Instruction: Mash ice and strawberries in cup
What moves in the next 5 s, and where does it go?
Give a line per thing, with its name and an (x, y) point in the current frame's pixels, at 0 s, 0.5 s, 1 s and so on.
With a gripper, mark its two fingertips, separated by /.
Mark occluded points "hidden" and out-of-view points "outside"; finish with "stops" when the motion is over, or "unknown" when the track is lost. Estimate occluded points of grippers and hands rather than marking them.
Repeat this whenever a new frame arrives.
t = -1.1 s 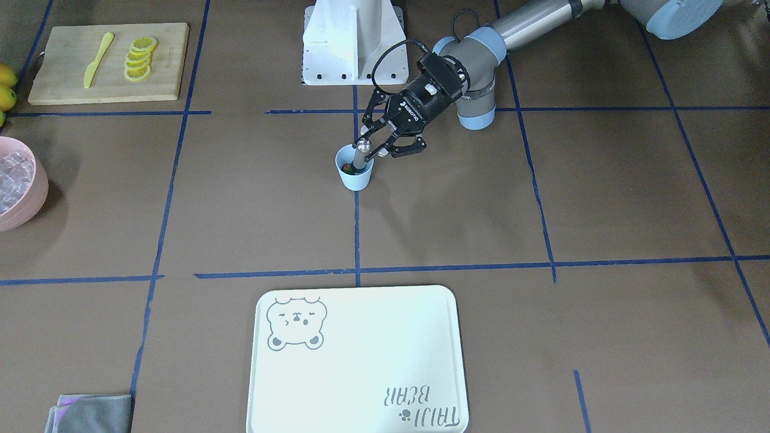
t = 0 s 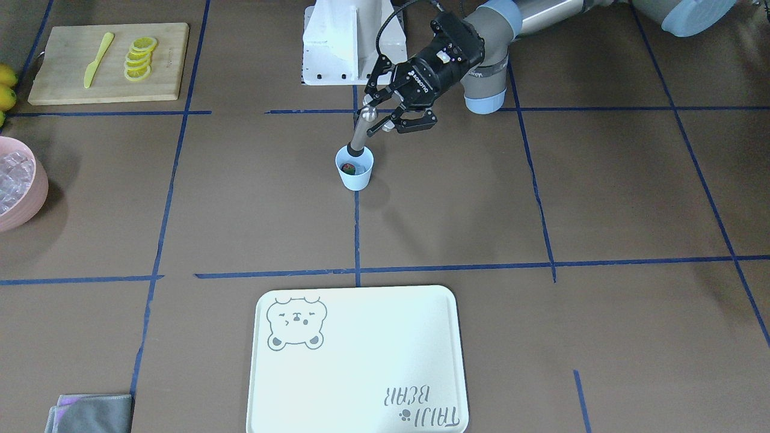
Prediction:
steel muddler with black tip: (361, 132) (407, 158) (487, 176) (571, 192) (621, 193) (650, 183) (678, 174) (694, 175) (696, 179) (692, 181) (690, 183)
robot's left gripper: (365, 133)/(353, 120) (410, 161)/(396, 147) (524, 227)/(510, 217) (602, 232)/(589, 228) (643, 209)/(633, 209) (675, 196)/(665, 196) (691, 196)/(680, 196) (704, 199)/(693, 199) (712, 202)/(700, 202) (705, 205)/(692, 205) (700, 204)/(687, 204)

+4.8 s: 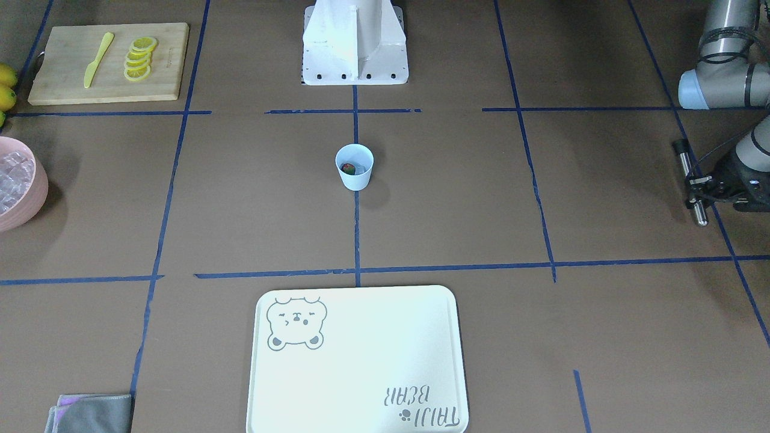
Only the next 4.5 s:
robot's left gripper: (700, 205)/(687, 205) (700, 204)/(687, 204) (717, 198)/(678, 198) (737, 195)/(696, 192) outside/(745, 166) outside outside outside outside outside

